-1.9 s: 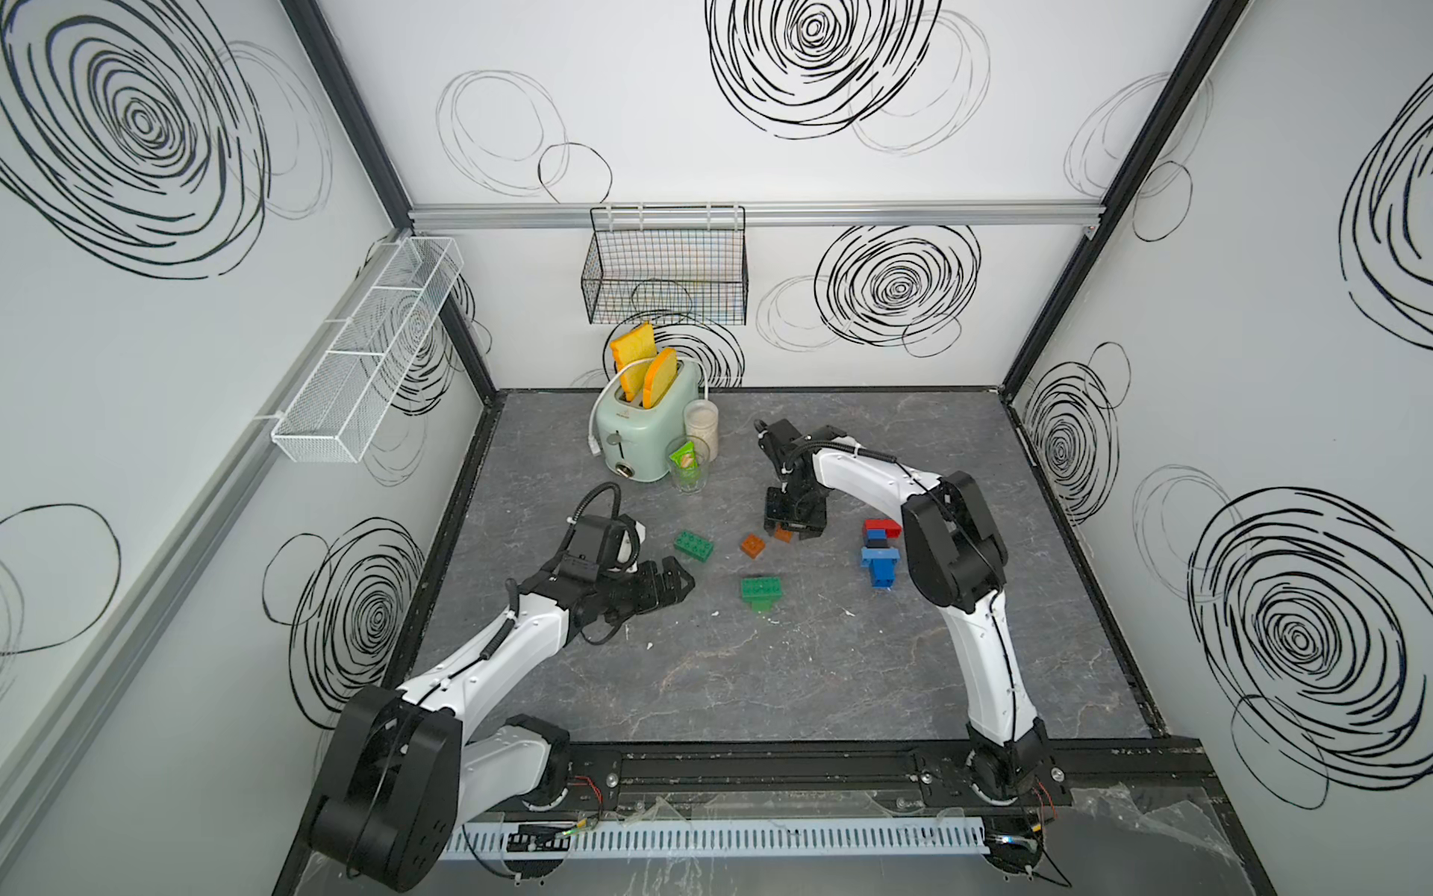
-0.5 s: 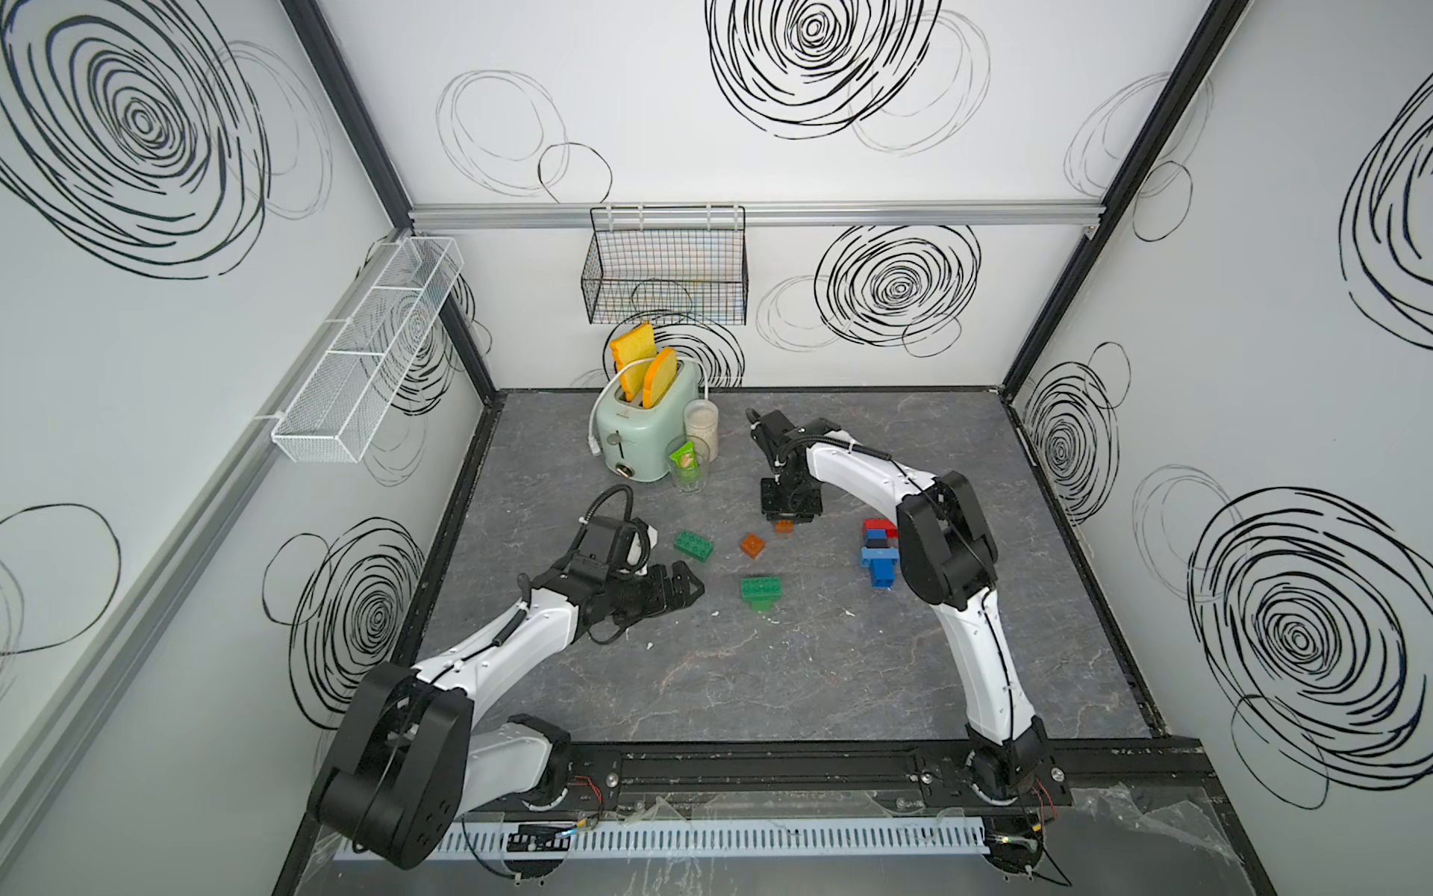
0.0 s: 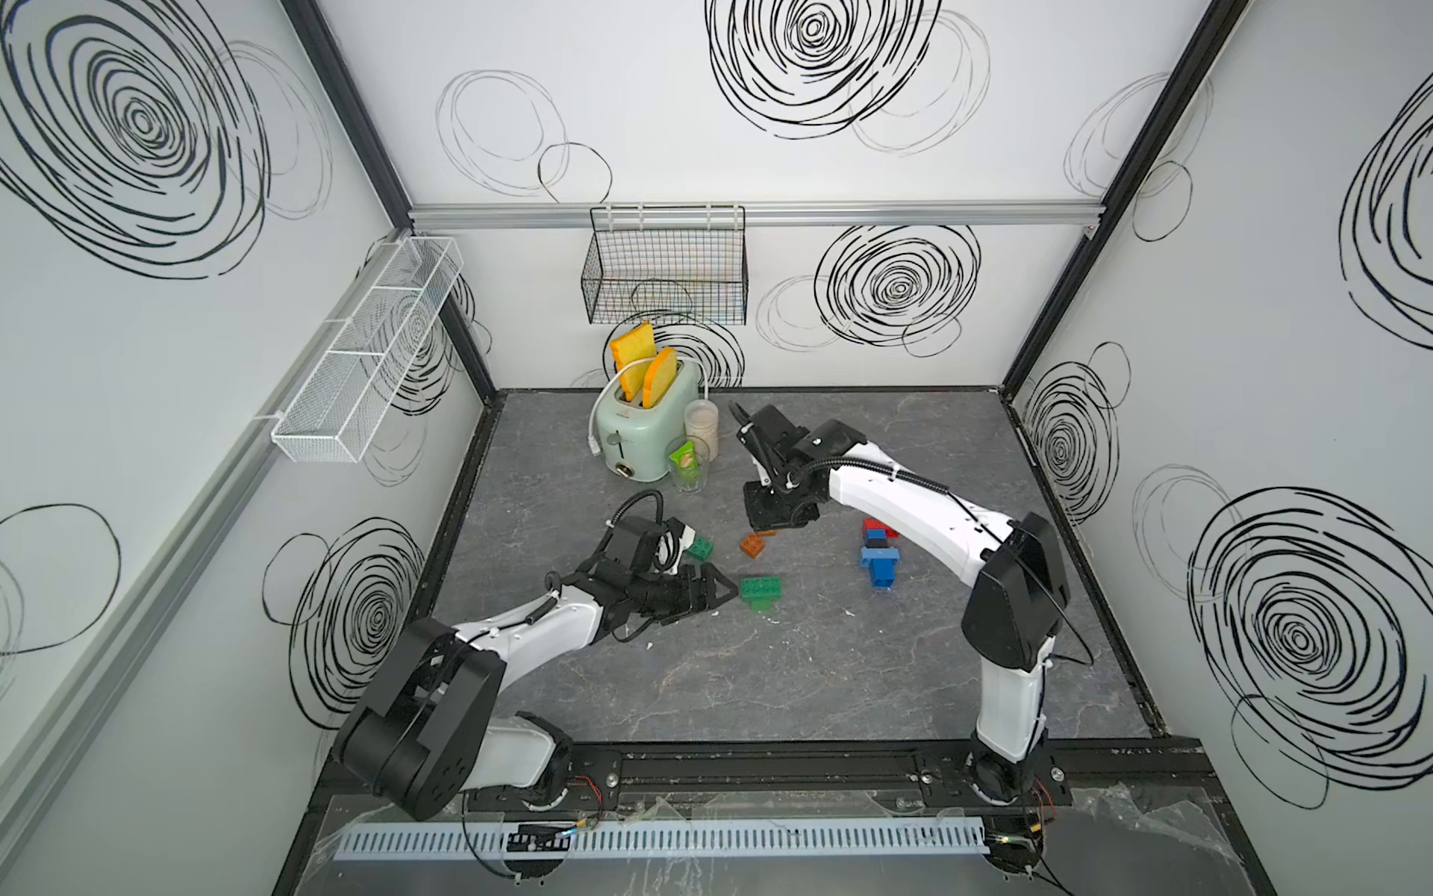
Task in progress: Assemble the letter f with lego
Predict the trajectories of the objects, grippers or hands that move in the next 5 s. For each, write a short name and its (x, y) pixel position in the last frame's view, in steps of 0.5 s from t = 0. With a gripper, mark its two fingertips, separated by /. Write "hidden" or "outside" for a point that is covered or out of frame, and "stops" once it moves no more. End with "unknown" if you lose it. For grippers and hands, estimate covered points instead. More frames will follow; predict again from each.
small orange lego brick: (768, 529) (766, 580) stops
right gripper: (757, 529)/(781, 529) (752, 578)/(779, 578) (752, 582)/(779, 582) stops

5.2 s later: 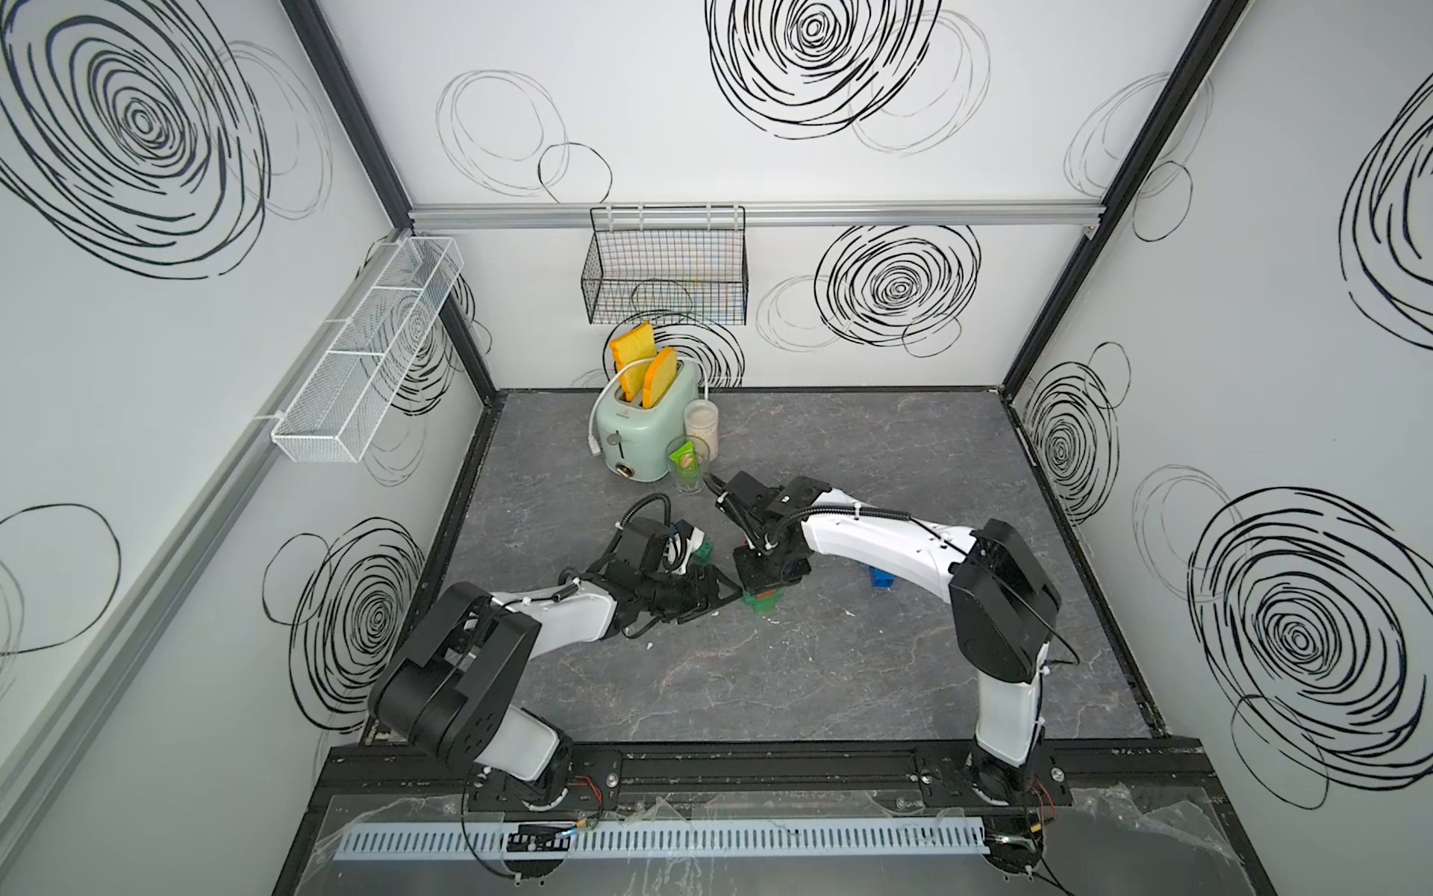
small orange lego brick: (766, 591) (766, 591) (766, 591) (770, 584) (795, 563) (826, 572) (827, 592) stops
right gripper: (752, 591)/(779, 587) (752, 591)/(779, 587) (752, 590)/(779, 586) (757, 582)/(783, 579) (785, 559)/(809, 558) (816, 566)/(839, 569) (813, 582)/(843, 583) (807, 583)/(843, 583) (811, 591)/(840, 590) (814, 599)/(836, 597) (812, 604)/(834, 600)

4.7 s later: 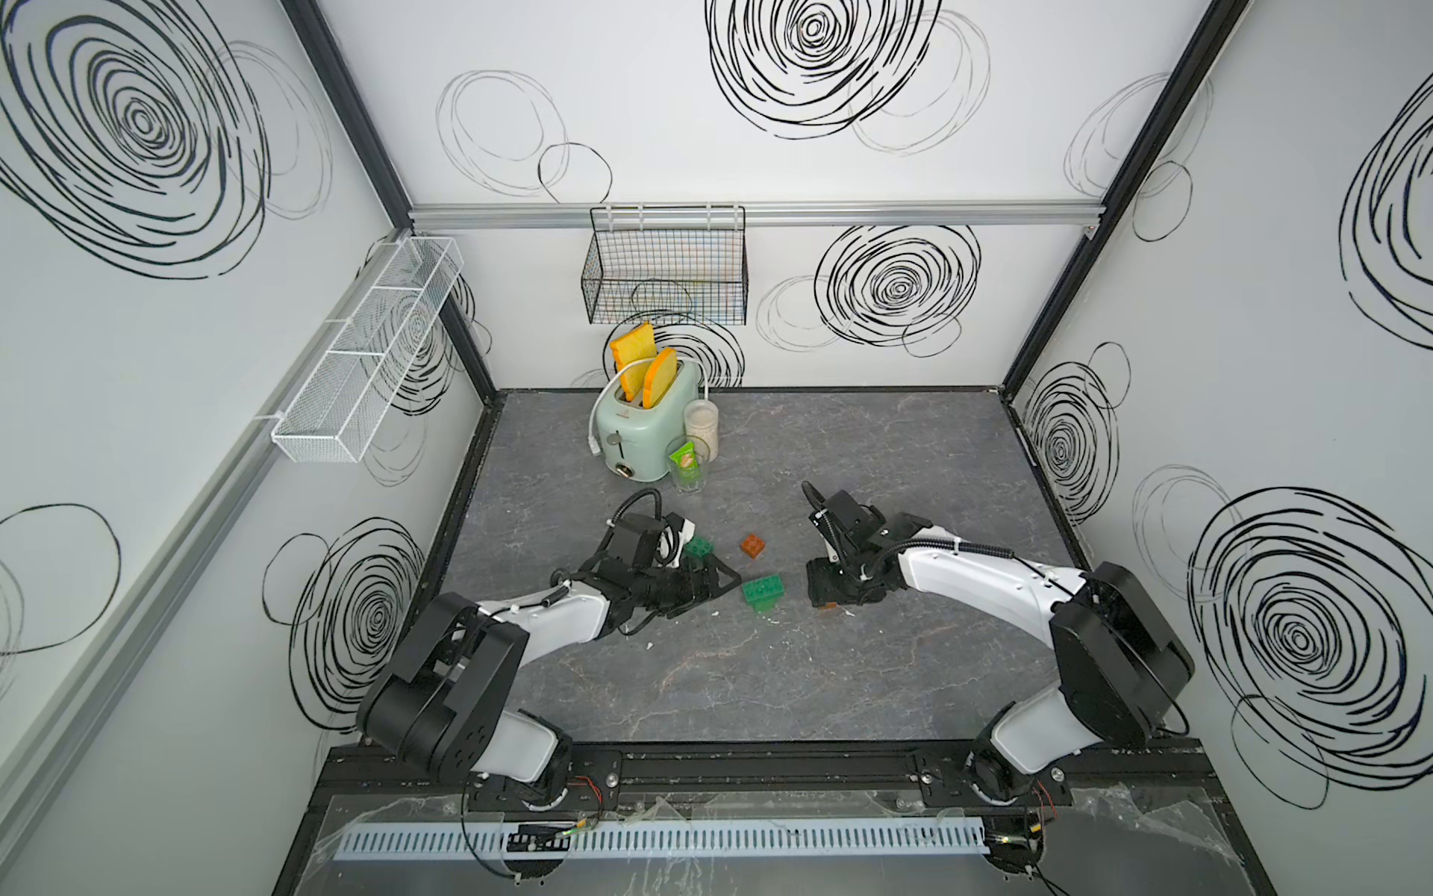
right gripper: (815, 603)/(835, 600) (811, 605)/(833, 600) (813, 606)/(832, 601) (815, 607)/(831, 602) (814, 599)/(831, 595) (794, 581)/(812, 578) (767, 578)/(785, 573) (761, 593)/(779, 586) stops

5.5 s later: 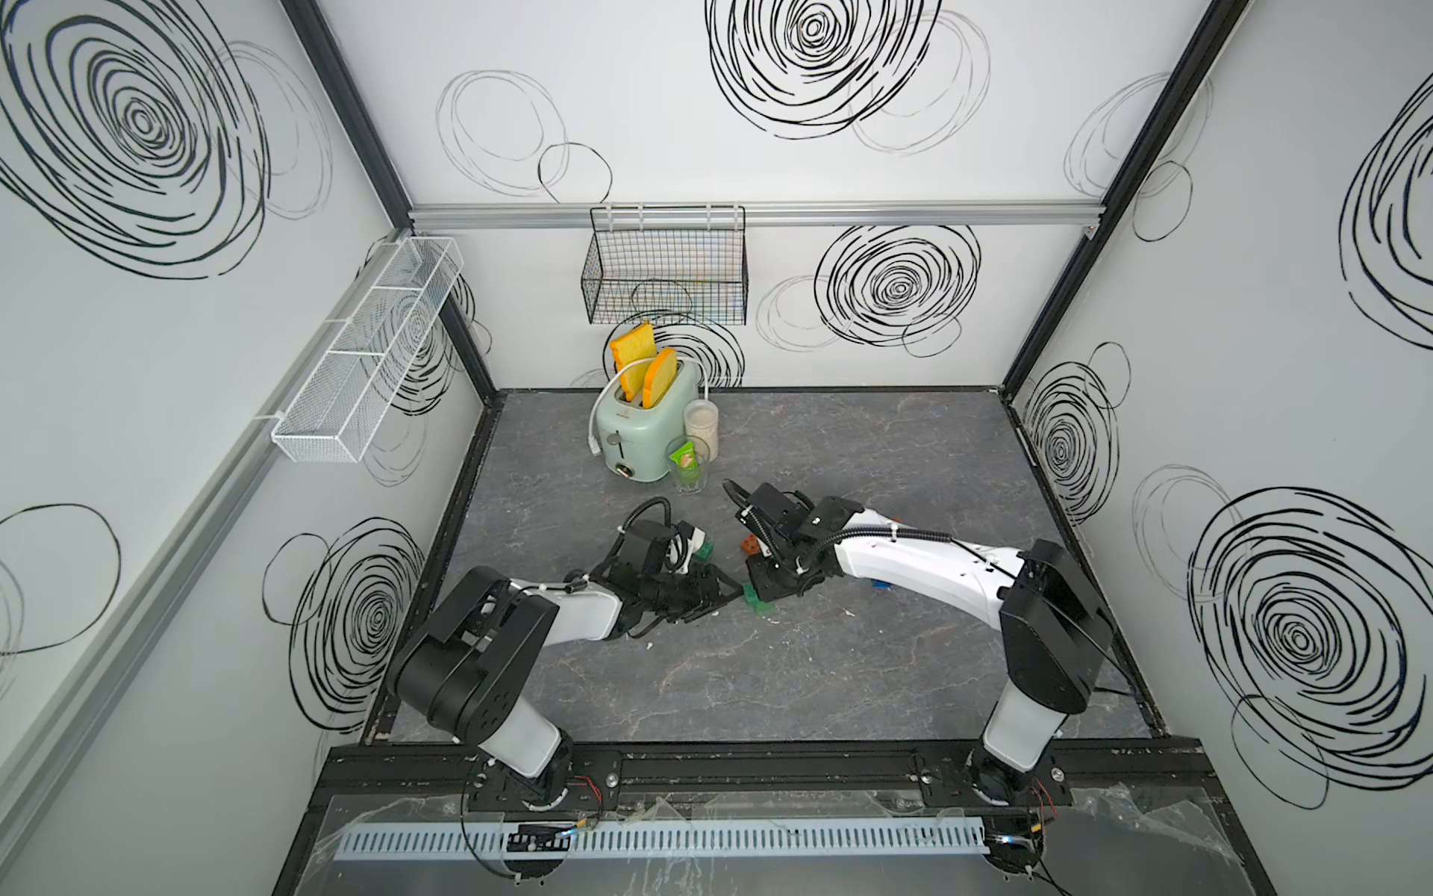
left gripper: (743, 594)/(732, 580) (742, 592)/(730, 578) (741, 591)/(730, 578) (737, 582)/(725, 568) (732, 573)/(721, 558) (723, 579)/(712, 563) (720, 580)/(708, 564) (716, 580)/(705, 564) (716, 580)/(705, 564) (712, 579)/(699, 563) (705, 577)/(691, 560)
right gripper: (764, 600)/(781, 594) (762, 598)/(780, 592) (759, 598)/(777, 591) (757, 599)/(776, 592) (755, 600)/(775, 594) (762, 589)/(786, 586) (766, 584)/(791, 583) (770, 589)/(795, 587) (761, 577)/(800, 574) (750, 560)/(793, 561) (738, 551)/(780, 555)

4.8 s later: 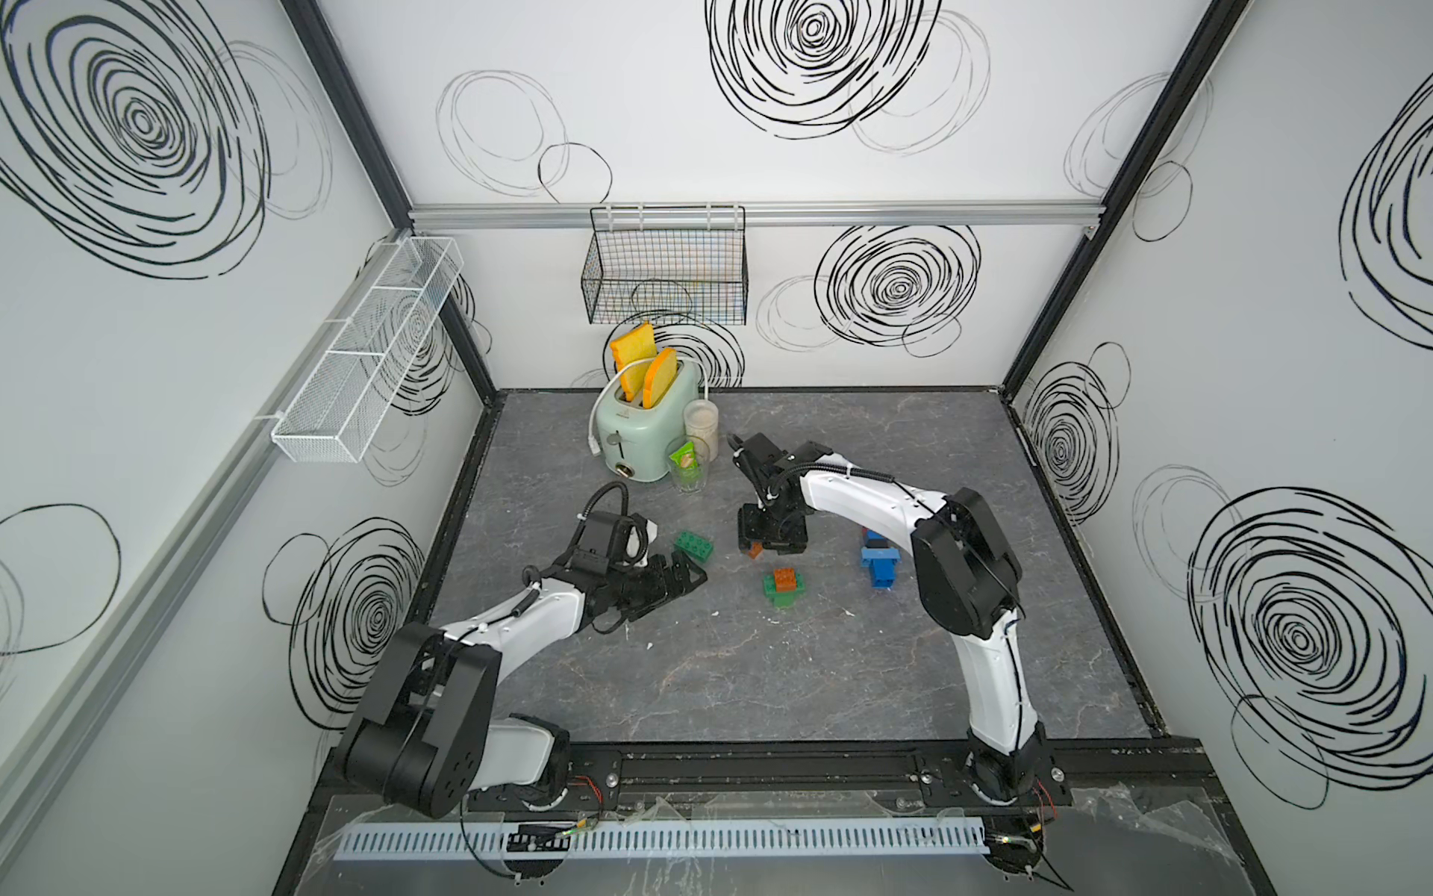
left gripper: (708, 578)/(694, 562) (701, 576)/(687, 558) (699, 576)/(686, 558) (699, 577)/(685, 560) (716, 585)/(705, 569) (753, 589)/(740, 571) (764, 591)/(750, 576) stops
right gripper: (743, 549)/(786, 553) (730, 556)/(770, 558) (732, 542)/(768, 545) (736, 543)/(764, 544) (735, 519)/(762, 519) (776, 552)/(797, 551) (785, 574)/(805, 572) stops

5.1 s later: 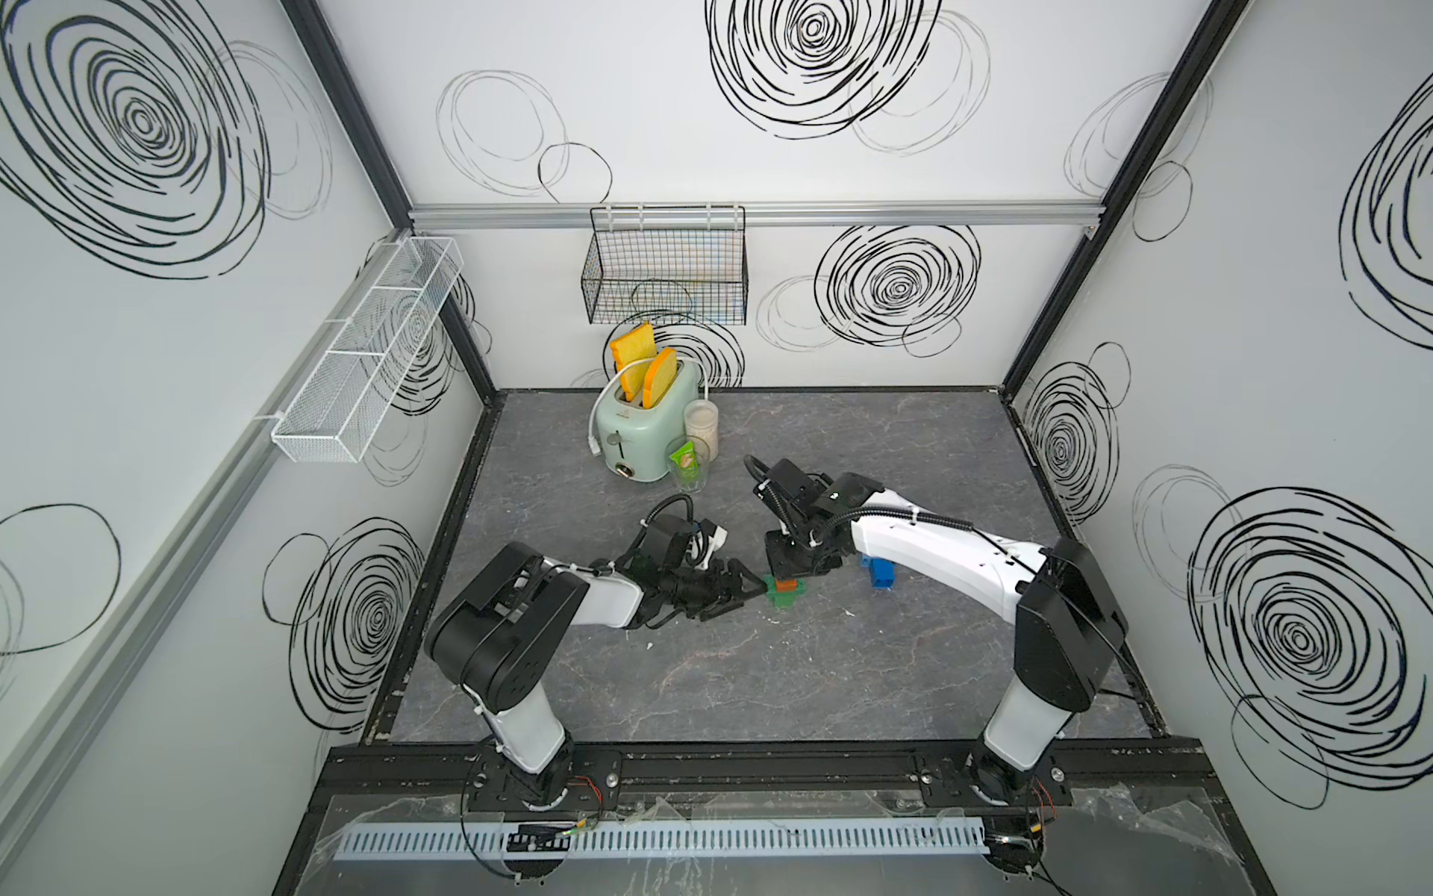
left gripper: (768, 589)/(755, 573) (768, 589)/(755, 573) (768, 587)/(755, 571) (770, 587)/(757, 571) (768, 587)/(757, 571) (765, 584)/(753, 568) (760, 580)/(747, 563) (747, 579)/(734, 561) (725, 580)/(712, 562) stops

